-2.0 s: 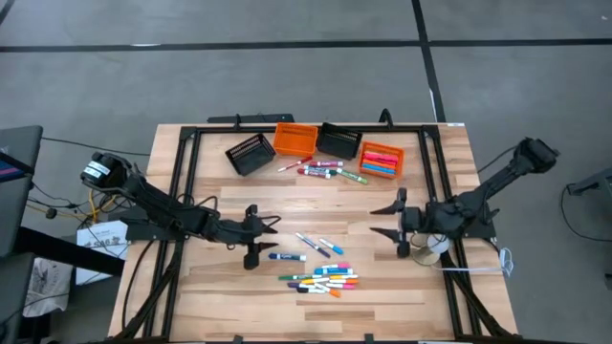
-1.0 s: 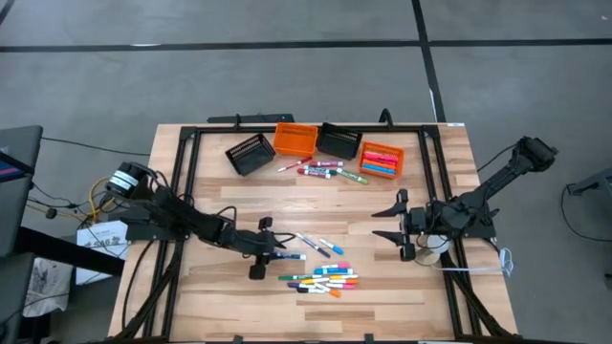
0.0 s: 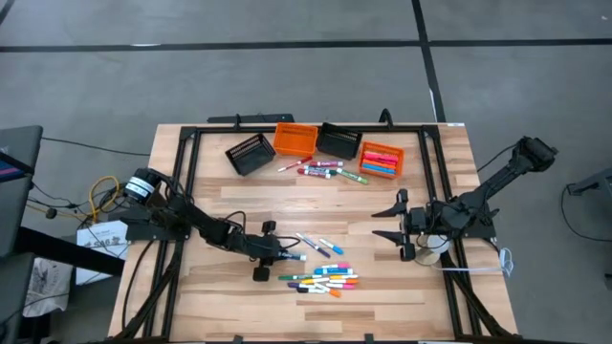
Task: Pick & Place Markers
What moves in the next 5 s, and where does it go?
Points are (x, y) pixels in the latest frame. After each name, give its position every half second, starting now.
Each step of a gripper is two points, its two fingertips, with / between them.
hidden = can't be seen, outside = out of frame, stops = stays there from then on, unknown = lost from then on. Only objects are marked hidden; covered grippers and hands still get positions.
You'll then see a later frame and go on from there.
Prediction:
dark blue dry-erase marker: (288, 256) (288, 245) (287, 233) (287, 222) (287, 222) (286, 220) (280, 190) (268, 164) (257, 155) (251, 153) (250, 155)
robot's left gripper: (286, 252)/(285, 258) (286, 252)/(285, 256) (289, 227)/(290, 233) (285, 221)/(286, 226) (285, 221)/(287, 226) (285, 219)/(286, 224) (279, 191)/(281, 196) (262, 163)/(265, 167) (252, 158)/(255, 161) (242, 157)/(246, 160) (244, 153)/(248, 157)
robot's right gripper: (372, 231)/(371, 218) (372, 230)/(371, 218) (372, 223)/(372, 211) (371, 220)/(371, 209) (370, 221)/(370, 210) (370, 221)/(369, 210) (369, 204)/(371, 193) (365, 192)/(368, 181) (363, 196)/(365, 186) (355, 203)/(358, 193) (354, 200)/(357, 189)

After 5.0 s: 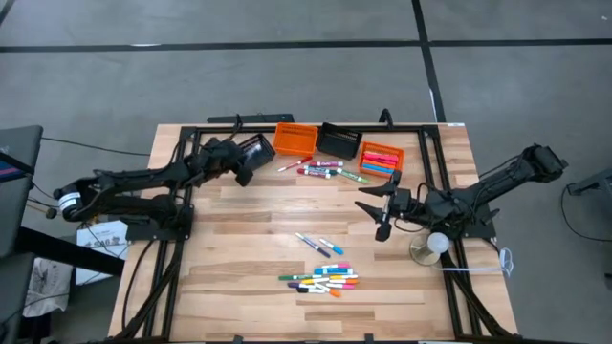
red dry-erase marker: (314, 173) (314, 173) (314, 173) (314, 173) (314, 173) (314, 173) (314, 173) (314, 173) (314, 173) (314, 181) (313, 190)
robot's left gripper: (244, 153)/(248, 157) (248, 150)/(252, 154) (260, 157)/(263, 162) (280, 193)/(281, 199) (291, 205)/(291, 211) (286, 207)/(287, 213) (284, 192)/(285, 198) (284, 178)/(285, 184) (282, 180)/(283, 186) (282, 181)/(283, 187) (283, 186)/(284, 192)
robot's right gripper: (354, 200)/(357, 189) (354, 192)/(357, 181) (354, 187)/(358, 176) (351, 204)/(353, 193) (343, 199)/(345, 188) (321, 179)/(323, 170) (320, 178)/(321, 170) (320, 180)/(320, 172) (323, 182)/(324, 175) (323, 188)/(323, 182) (323, 194)/(322, 192)

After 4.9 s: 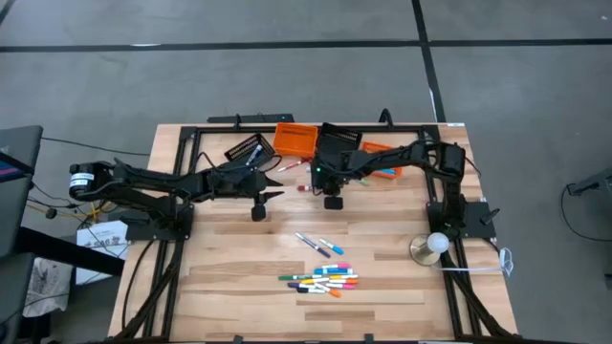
red dry-erase marker: (315, 188) (308, 198) (305, 205) (296, 212) (290, 203) stops
robot's left gripper: (283, 186)/(284, 192) (287, 189)/(287, 195) (294, 193)/(293, 200) (294, 191)/(293, 203) (298, 201)/(296, 211) stops
robot's right gripper: (323, 193)/(323, 191) (316, 200)/(315, 198) (315, 207)/(314, 204) (307, 211)/(306, 209) (298, 203)/(298, 200) (295, 201)/(294, 198) (296, 204)/(296, 201) (298, 202)/(297, 199) (298, 204)/(297, 201) (300, 202)/(299, 199) (294, 201)/(293, 197)

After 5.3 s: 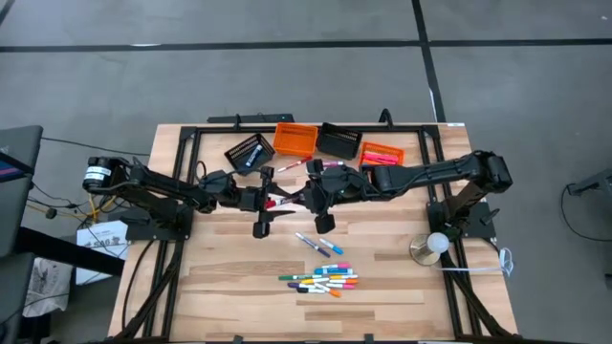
red dry-erase marker: (284, 201) (286, 200) (287, 199) (286, 185) (263, 155) (248, 141) (247, 142) hidden hidden hidden hidden
robot's left gripper: (296, 199)/(295, 212) (296, 201)/(295, 209) (296, 200)/(295, 207) (298, 186)/(298, 192) (267, 143)/(271, 147) (226, 127)/(230, 129) (229, 125)/(232, 127) (258, 134)/(261, 137) (249, 152)/(252, 155) (249, 154)/(252, 157) (245, 161)/(248, 165)
robot's right gripper: (293, 199)/(293, 196) (297, 202)/(297, 199) (297, 201)/(296, 196) (316, 185)/(316, 168) (337, 168)/(341, 153) (326, 173)/(329, 158) (320, 179)/(323, 164) (315, 187)/(316, 173) stops

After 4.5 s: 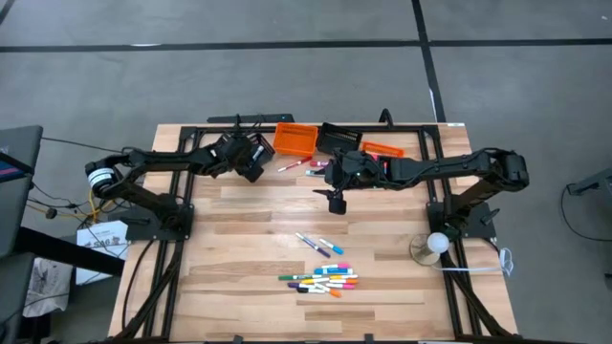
robot's left gripper: (249, 154)/(252, 157) (245, 161)/(248, 165) (240, 161)/(247, 170) (239, 134)/(248, 142) (247, 177)/(252, 186) (239, 198)/(244, 207) (235, 187)/(239, 195) (234, 174)/(239, 182) (241, 157)/(247, 165) (269, 176)/(274, 185) (285, 201)/(289, 210)
robot's right gripper: (313, 190)/(314, 175) (313, 190)/(314, 175) (313, 190)/(314, 175) (312, 189)/(313, 174) (313, 192)/(314, 177) (314, 195)/(314, 180) (314, 195)/(315, 180) (314, 195)/(314, 180) (314, 195)/(314, 180) (320, 203)/(320, 189) (325, 230)/(325, 215)

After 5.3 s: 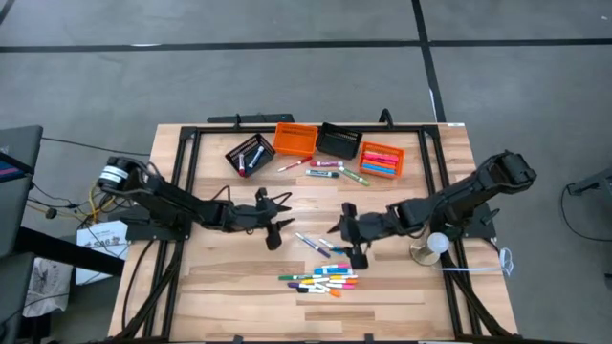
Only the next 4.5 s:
light blue dry-erase marker: (333, 271) (333, 271) (333, 271) (333, 271) (333, 271) (333, 269) (333, 270) (321, 253) (314, 243) (308, 229)
robot's left gripper: (293, 211)/(295, 221) (297, 231)/(298, 241) (296, 242)/(296, 253) (295, 244)/(296, 255) (295, 245)/(295, 256) (295, 245)/(296, 256) (295, 246)/(295, 257) (301, 244)/(300, 257) (311, 239)/(310, 253) (315, 223)/(314, 237)
robot's right gripper: (330, 251)/(327, 235) (331, 259)/(330, 244) (341, 287)/(337, 271) (339, 275)/(338, 260) (342, 273)/(341, 263) (345, 272)/(344, 266) (342, 267)/(342, 264) (332, 254)/(331, 251) (323, 243)/(323, 239) (316, 228)/(316, 224)

